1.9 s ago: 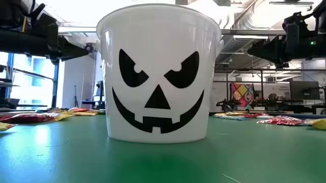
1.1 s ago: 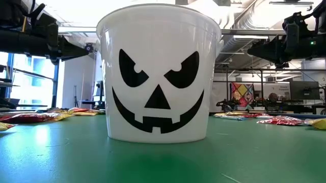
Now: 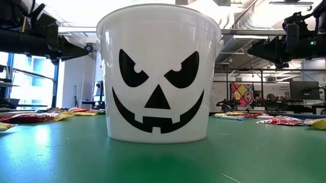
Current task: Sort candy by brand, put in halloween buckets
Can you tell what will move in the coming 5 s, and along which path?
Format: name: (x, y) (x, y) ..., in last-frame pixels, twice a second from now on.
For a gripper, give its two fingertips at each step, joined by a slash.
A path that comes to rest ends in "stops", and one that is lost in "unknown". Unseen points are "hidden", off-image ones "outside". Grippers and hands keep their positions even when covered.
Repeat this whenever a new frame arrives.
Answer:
robot's left gripper: (88, 49)/(88, 49) (88, 49)/(88, 49) (88, 49)/(88, 49) (88, 45)/(88, 45) (88, 39)/(88, 38) (89, 26)/(89, 26) (87, 16)/(87, 16) (78, 57)/(78, 57) (52, 84)/(57, 83) (28, 95)/(38, 95) (18, 104)/(28, 105)

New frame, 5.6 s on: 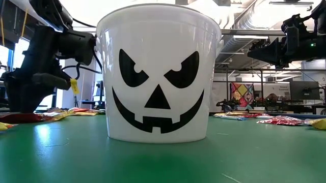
dark and white wrapped candy bar: (11, 114) (10, 114) (15, 107) (45, 84) hidden hidden hidden hidden hidden hidden hidden
robot's left gripper: (12, 112)/(21, 115) (11, 113)/(16, 115) (15, 108)/(19, 108) (76, 72)/(80, 69) (130, 50)/(134, 47) (157, 58)/(160, 56) (162, 77)/(165, 76) (163, 86)/(166, 85) (161, 88)/(164, 88) (162, 86)/(167, 84) (164, 75)/(167, 73)

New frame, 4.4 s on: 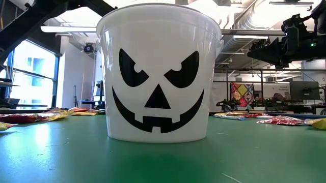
robot's left gripper: (162, 87)/(166, 86) (165, 78)/(169, 76) (161, 58)/(161, 58) (136, 48)/(136, 48) (107, 60)/(107, 60) (105, 85)/(107, 85) (102, 98)/(104, 100) (103, 105)/(104, 108) (102, 107)/(103, 111) (100, 110)/(100, 112) (100, 109)/(100, 109)

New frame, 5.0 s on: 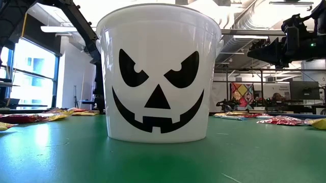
robot's left gripper: (100, 109)/(100, 109) (101, 101)/(101, 101) (109, 81)/(109, 81) (126, 65)/(126, 65) (153, 55)/(153, 55) (159, 74)/(159, 74) (161, 74)/(161, 74) (165, 61)/(165, 61) (143, 37)/(143, 37) (113, 23)/(113, 23) (114, 20)/(114, 20)

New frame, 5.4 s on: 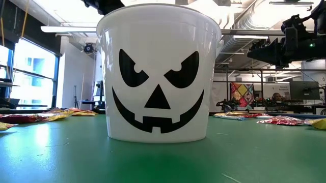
blue and white candy bar: (233, 118) (233, 118) (233, 118) (233, 118) (233, 118) (233, 118) (233, 118) (237, 113) hidden hidden hidden
robot's left gripper: (135, 15)/(135, 15) (130, 21)/(130, 21) (126, 21)/(126, 21) (126, 22)/(126, 22) (126, 22)/(126, 22) (126, 22)/(126, 22) (125, 25)/(125, 25) stops
robot's right gripper: (248, 56)/(248, 56) (253, 26)/(253, 26) outside (243, 43)/(244, 44) (234, 84)/(243, 89) (235, 113)/(243, 115) (241, 124)/(248, 124) (247, 114)/(248, 114) (225, 93)/(225, 93) (194, 66)/(194, 66) (172, 78)/(172, 78)

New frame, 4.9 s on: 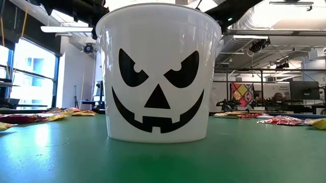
robot's left gripper: (125, 25)/(125, 25) (125, 26)/(125, 26) (125, 26)/(125, 26) (125, 26)/(125, 26) (125, 26)/(125, 26) (125, 25)/(125, 25) (125, 25)/(125, 25) (124, 28)/(124, 28) (122, 33)/(122, 33) stops
robot's right gripper: (175, 74)/(175, 74) (164, 87)/(164, 87) (162, 78)/(166, 80) (179, 71)/(179, 71) (225, 58)/(225, 58) (298, 75)/(300, 75) (288, 82)/(301, 81) (300, 96)/(290, 96) (315, 98)/(295, 102) outside/(318, 117) (325, 118)/(310, 119)

